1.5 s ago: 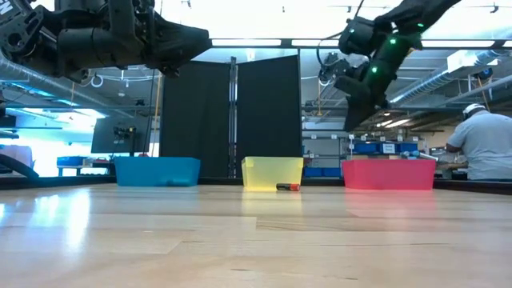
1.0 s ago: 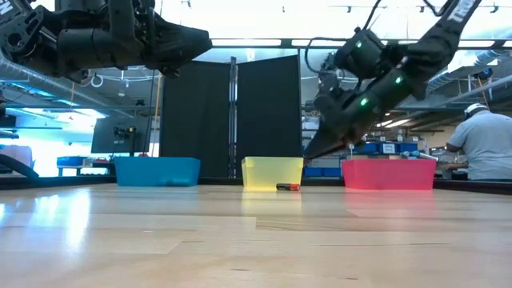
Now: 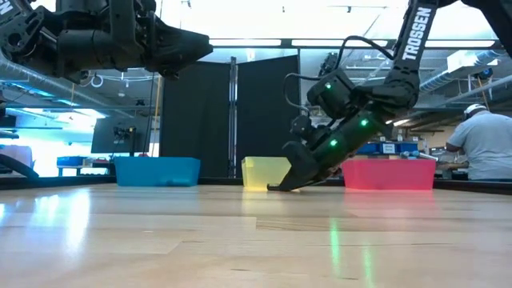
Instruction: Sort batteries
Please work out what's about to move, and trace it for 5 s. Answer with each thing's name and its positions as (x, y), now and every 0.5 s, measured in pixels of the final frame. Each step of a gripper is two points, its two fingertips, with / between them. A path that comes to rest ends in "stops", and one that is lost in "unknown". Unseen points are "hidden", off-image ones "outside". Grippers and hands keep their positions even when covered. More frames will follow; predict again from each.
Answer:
black and orange battery: hidden hidden hidden (265, 140) (269, 124) (273, 108) (273, 107) hidden hidden hidden hidden
robot's right gripper: (281, 190)/(286, 190) (279, 164)/(282, 164) (274, 156)/(277, 157) (267, 138)/(269, 139) (286, 131)/(289, 131) (286, 107)/(288, 107) (276, 102)/(279, 103) (269, 149)/(272, 149) (266, 165)/(269, 166) (271, 170)/(274, 171) (271, 169)/(274, 170)

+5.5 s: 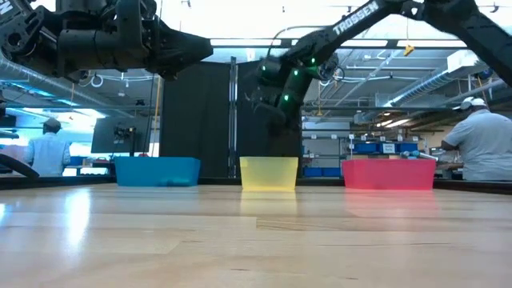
robot's left gripper: (213, 50)/(211, 43) (213, 50)/(211, 43) (214, 49)/(211, 41) (214, 56)/(214, 56) (187, 55)/(187, 55) (164, 69)/(164, 69) (145, 70)/(145, 69) (143, 80)/(142, 80) (143, 82)/(143, 82) (142, 87)/(142, 87) (142, 87)/(142, 87)
robot's right gripper: (267, 153)/(267, 153) (255, 133)/(255, 133) (276, 117)/(276, 117) (299, 112)/(299, 112) (323, 107)/(323, 107) (337, 99)/(337, 99) (364, 101)/(364, 101) (383, 105)/(383, 105) (386, 114)/(386, 114) stops

